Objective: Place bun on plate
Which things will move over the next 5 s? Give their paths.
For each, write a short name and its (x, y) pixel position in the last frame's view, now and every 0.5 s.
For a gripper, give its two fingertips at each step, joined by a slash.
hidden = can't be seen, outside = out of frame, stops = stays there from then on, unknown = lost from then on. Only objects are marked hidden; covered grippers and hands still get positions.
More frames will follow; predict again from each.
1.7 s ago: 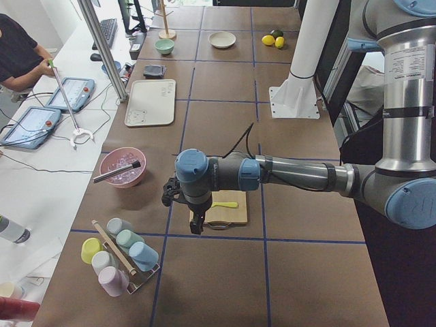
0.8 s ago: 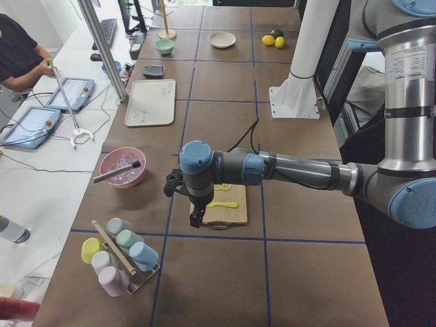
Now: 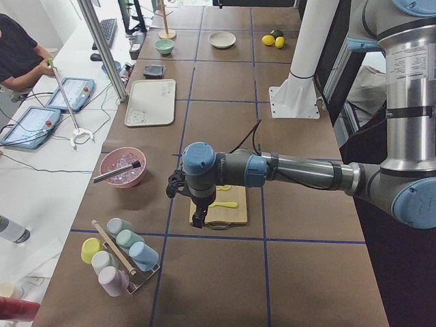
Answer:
cream round plate: (222, 40) (222, 40) (222, 40) (222, 41) (222, 41) (220, 42) (216, 48) (213, 65) (213, 86) (213, 94) (213, 98)
robot's right gripper: (217, 6)/(216, 1) (217, 16)/(218, 11) (217, 27)/(218, 23) (218, 32)/(220, 28) (220, 33)/(220, 31) (220, 33)/(220, 33) (215, 38)/(215, 38) (214, 59)/(214, 59) (217, 78)/(217, 78) (217, 86)/(217, 86) (216, 88)/(218, 85)

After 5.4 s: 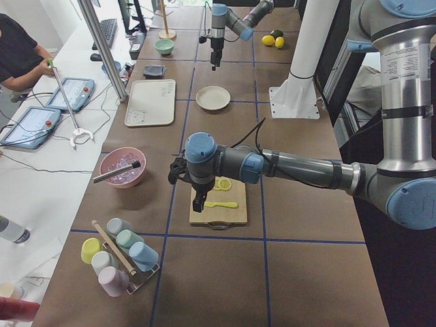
small white bun: hidden hidden hidden (217, 163) (217, 163) (217, 163) (216, 158) (214, 146) (217, 120) (221, 91) (216, 92)
robot's left gripper: (201, 208)/(208, 187) (206, 188)/(211, 170) (213, 168)/(218, 153) (215, 167)/(220, 153) (216, 169)/(221, 156) (215, 168)/(220, 155) (215, 167)/(219, 159) (215, 155)/(216, 152) (215, 113)/(215, 109) (222, 95)/(222, 92) (216, 96)/(216, 93)
robot's right gripper: (214, 71)/(217, 67) (209, 41)/(212, 38) (212, 31)/(214, 27) stops

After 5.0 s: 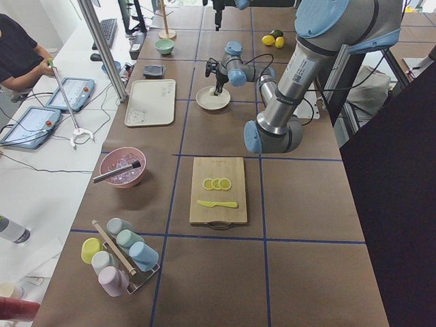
robot's left gripper: (216, 96)/(216, 93) (214, 98)/(214, 95) (214, 100)/(214, 96) (215, 101)/(216, 96) (214, 101)/(215, 94) (213, 95)/(214, 84) (207, 106)/(212, 94) (190, 143)/(200, 130) (180, 192)/(193, 175) (186, 230)/(198, 208) (197, 236)/(204, 211)
robot's right gripper: (215, 30)/(217, 26) (216, 30)/(217, 26) (216, 30)/(217, 26) (215, 30)/(217, 27) (215, 30)/(217, 27) (215, 30)/(217, 26) (214, 24)/(214, 20) (213, 9)/(212, 4) (216, 2)/outside (219, 3)/outside (220, 2)/outside

